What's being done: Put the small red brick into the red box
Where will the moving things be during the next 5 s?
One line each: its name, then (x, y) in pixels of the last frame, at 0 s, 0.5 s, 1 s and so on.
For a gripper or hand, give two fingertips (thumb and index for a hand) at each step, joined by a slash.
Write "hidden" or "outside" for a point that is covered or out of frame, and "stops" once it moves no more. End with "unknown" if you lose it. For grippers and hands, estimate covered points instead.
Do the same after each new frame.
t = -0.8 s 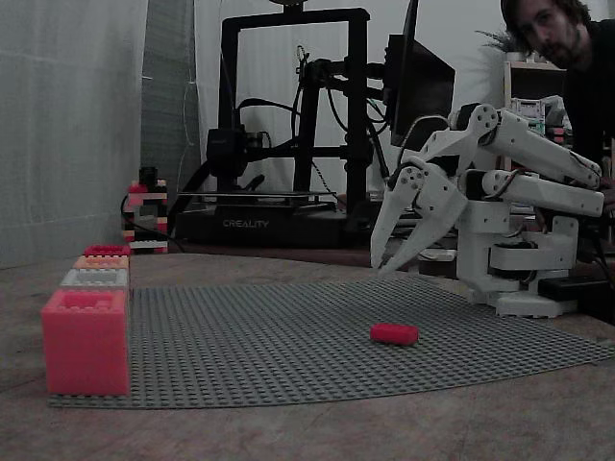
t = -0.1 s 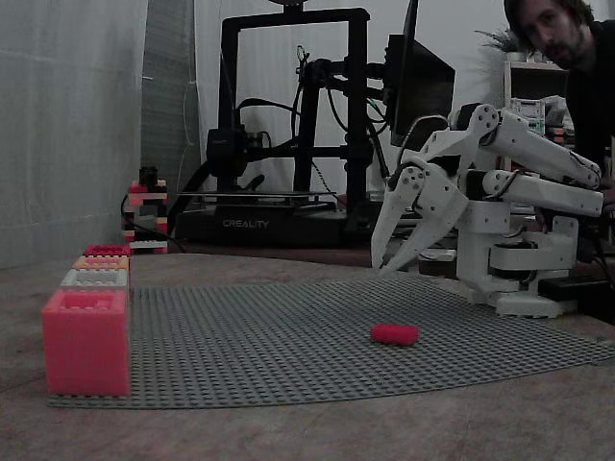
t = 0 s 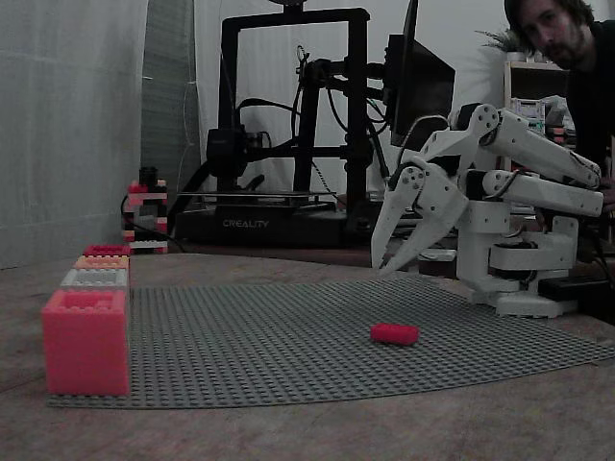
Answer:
small red brick: (394, 334) (394, 334) (394, 334) (394, 334) (395, 333) (367, 319) (224, 250) (112, 197) (121, 210) (121, 233) hidden
human hand: (602, 185)/(598, 196) (596, 158)/(588, 170) (590, 136)/(579, 149) (584, 137)/(575, 148) (582, 137)/(573, 147) (578, 138)/(568, 148) (558, 143)/(549, 153) (542, 147)/(534, 158) (540, 151)/(530, 162) (542, 152)/(532, 163) (563, 141)/(552, 150)
gripper: (379, 273)/(379, 273) (365, 259)/(364, 258) (390, 270)/(378, 273) (400, 306)/(391, 317) (398, 331)/(390, 340) (398, 337)/(393, 341) (209, 254)/(196, 248) (111, 200)/(104, 193) (127, 221)/(121, 215) (123, 241)/(114, 232) (126, 243)/(119, 236)

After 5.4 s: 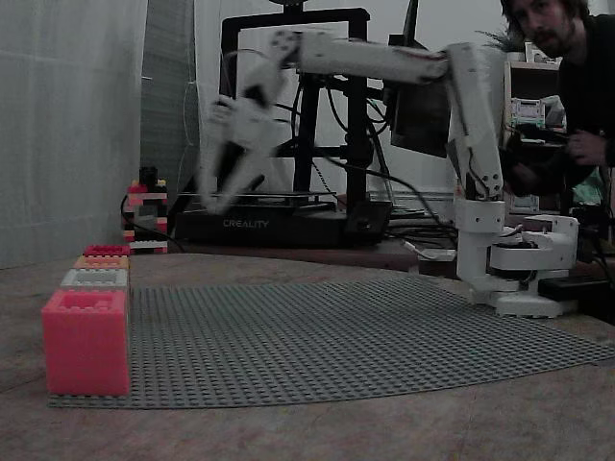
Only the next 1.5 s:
human hand: (579, 133)/(568, 140) (604, 162)/(595, 172) (608, 183)/(603, 194) (605, 183)/(600, 194)
gripper: (207, 210)/(207, 210) (371, 268)/(371, 268) (382, 278)/(382, 278) (381, 275)/(381, 275)

